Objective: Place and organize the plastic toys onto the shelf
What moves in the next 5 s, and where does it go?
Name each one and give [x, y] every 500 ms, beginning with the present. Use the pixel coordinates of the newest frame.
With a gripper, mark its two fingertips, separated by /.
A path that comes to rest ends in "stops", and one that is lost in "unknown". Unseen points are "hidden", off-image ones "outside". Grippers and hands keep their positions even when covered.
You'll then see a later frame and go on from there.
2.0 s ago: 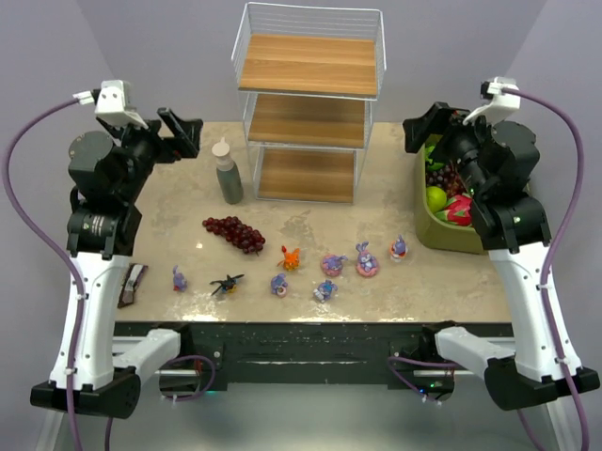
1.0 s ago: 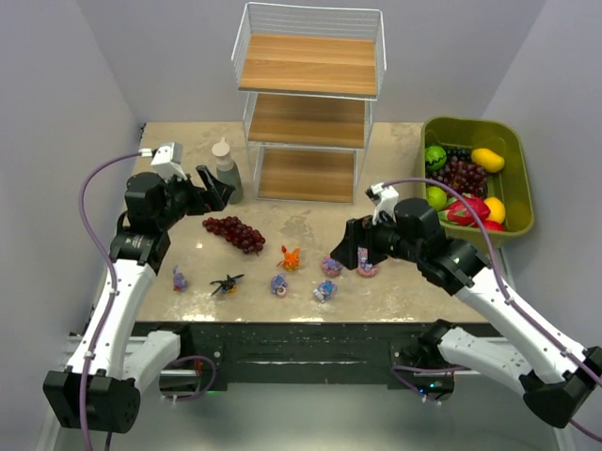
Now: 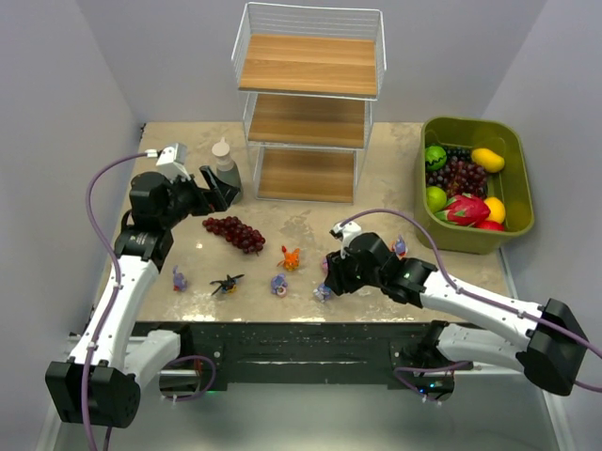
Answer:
purple bunny toy with blue bow: [325, 291] [321, 284] [309, 263] [304, 259] [300, 257] [298, 254] [297, 251] [298, 247] [297, 242] [295, 220] [293, 136]
robot's left gripper: [211, 191]/[238, 189] [211, 191]/[237, 188] [221, 192]/[245, 194] [281, 204]/[290, 231] [299, 225]/[306, 255] [301, 227]/[312, 256] [298, 227]/[310, 255] [299, 232]/[309, 254] [303, 237]/[308, 249] [298, 219]/[306, 230] [293, 136]/[307, 143]
robot's right gripper: [325, 283]/[336, 277] [324, 281]/[329, 278] [320, 263]/[321, 263] [302, 238]/[303, 238] [302, 241]/[303, 241] [303, 240]/[304, 240] [305, 237]/[305, 237] [306, 233]/[307, 233] [306, 230]/[308, 228] [303, 209]/[325, 197] [344, 179]/[377, 174]

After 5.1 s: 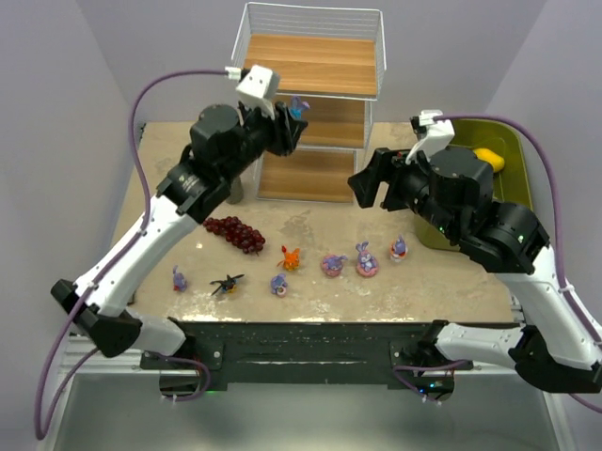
purple bunny toy with blue bow: [293, 116] [289, 74] [285, 65] [280, 63] stops
robot's left gripper: [290, 115]/[304, 121] [285, 69]/[300, 73] [282, 60]/[297, 64] [272, 59]/[286, 63] [274, 59]/[288, 63] [270, 57]/[292, 63] [269, 56]/[297, 65] [255, 53]/[287, 65] [220, 106]/[256, 117] [221, 169]/[254, 172] [225, 170]/[258, 174]
robot's right gripper: [350, 178]/[382, 174] [343, 190]/[376, 185] [340, 192]/[372, 187] [338, 193]/[370, 188] [336, 195]/[367, 190] [335, 195]/[367, 191] [334, 197]/[365, 193] [334, 197]/[366, 192] [326, 225]/[357, 218] [333, 266]/[361, 263] [331, 267]/[353, 266]

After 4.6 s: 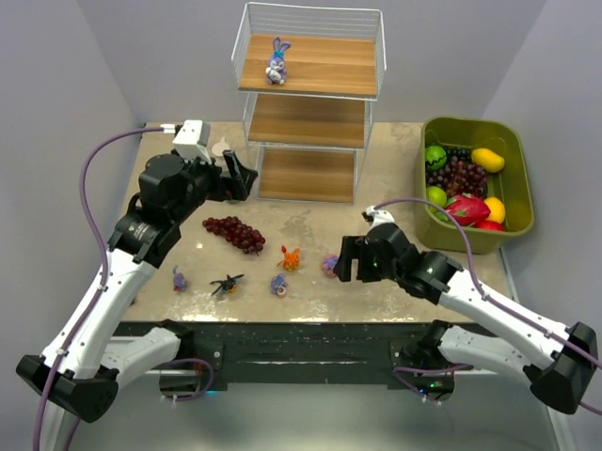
purple bunny toy on pink cushion: [333, 265] [333, 265] [333, 265] [333, 265] [333, 264] [327, 226] [314, 163] [312, 111] [317, 80] [312, 71] [308, 68]
robot's right gripper: [335, 269]/[361, 267] [329, 267]/[351, 266] [327, 266]/[345, 264] [326, 266]/[341, 263] [326, 264]/[339, 262] [319, 232]/[332, 230] [309, 171]/[325, 167] [306, 112]/[323, 109] [311, 84]/[329, 81] [300, 77]/[318, 74] [301, 74]/[318, 71]

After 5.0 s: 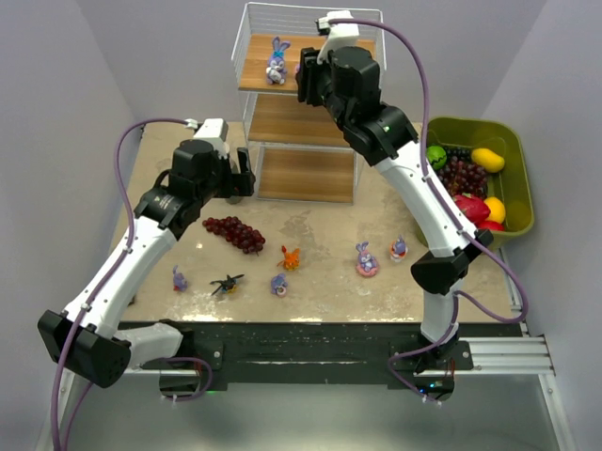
robot's left gripper: [218, 177]/[253, 178] [218, 179]/[253, 179] [218, 183]/[253, 184] [218, 184]/[252, 185] [218, 185]/[252, 186] [218, 184]/[252, 184] [215, 126]/[252, 127] [214, 132]/[251, 133] [225, 151]/[259, 153] [227, 154]/[261, 157] [226, 156]/[260, 159]
robot's right gripper: [301, 73]/[318, 71] [306, 70]/[323, 68] [303, 73]/[320, 73] [300, 72]/[321, 72] [297, 72]/[320, 71] [321, 61]/[349, 60] [315, 80]/[341, 77] [340, 141]/[372, 136] [347, 251]/[375, 245] [346, 263]/[373, 258] [348, 260]/[374, 254]

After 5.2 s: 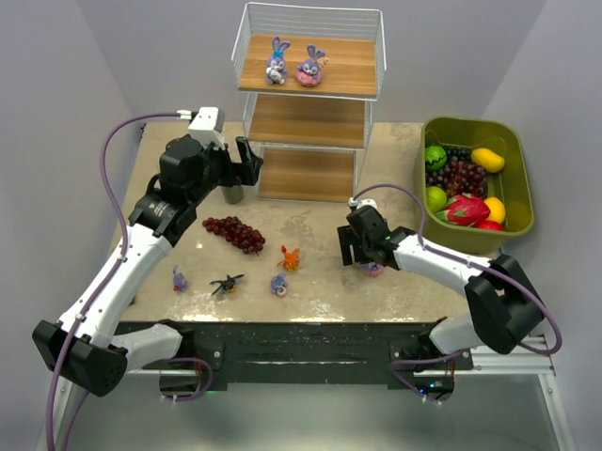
purple bunny toy holding cake: [279, 286] [279, 286] [279, 286] [279, 286] [279, 286] [279, 286] [277, 286] [277, 285] [277, 285] [278, 275] [281, 252]
robot's left gripper: [226, 157]/[260, 160] [227, 158]/[261, 162] [237, 174]/[268, 177] [232, 184]/[264, 186] [223, 177]/[257, 179] [223, 172]/[257, 175] [223, 174]/[256, 177] [222, 176]/[256, 179] [222, 177]/[256, 180] [221, 177]/[255, 180] [211, 177]/[246, 179]
robot's right gripper: [348, 257]/[374, 251] [349, 256]/[375, 251] [337, 242]/[362, 239] [299, 289]/[319, 272] [284, 308]/[305, 289] [266, 302]/[287, 285] [261, 298]/[283, 282] [268, 292]/[290, 273] [265, 295]/[281, 276] [271, 290]/[281, 280] [266, 236]/[281, 227]

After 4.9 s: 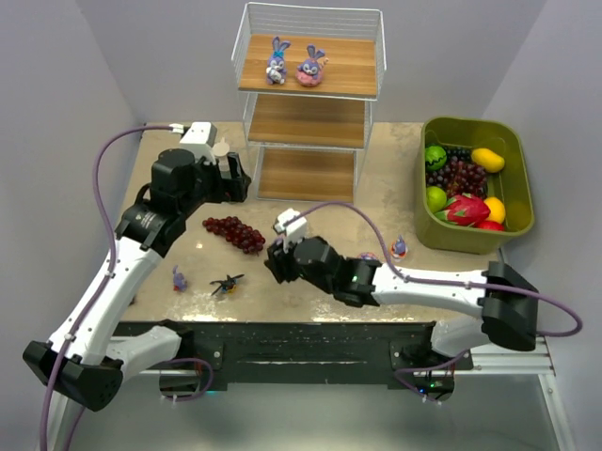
purple bunny toy holding cake: [281, 252] hidden hidden hidden hidden hidden hidden hidden [349, 70] stops
robot's left gripper: [213, 176]/[248, 179] [209, 182]/[244, 183] [213, 184]/[248, 185] [212, 191]/[246, 191] [211, 195]/[246, 195] [212, 197]/[246, 198] [212, 198]/[246, 199] [212, 198]/[246, 199] [212, 198]/[246, 199] [216, 199]/[249, 201] [246, 194]/[274, 199]
robot's right gripper: [268, 259]/[281, 250] [289, 158]/[308, 153] [328, 100]/[348, 99] [326, 78]/[346, 76] [326, 77]/[346, 76] [336, 75]/[355, 75] [340, 75]/[359, 75] [334, 75]/[362, 76] [334, 73]/[366, 74] [351, 73]/[386, 73] [369, 156]/[401, 156]

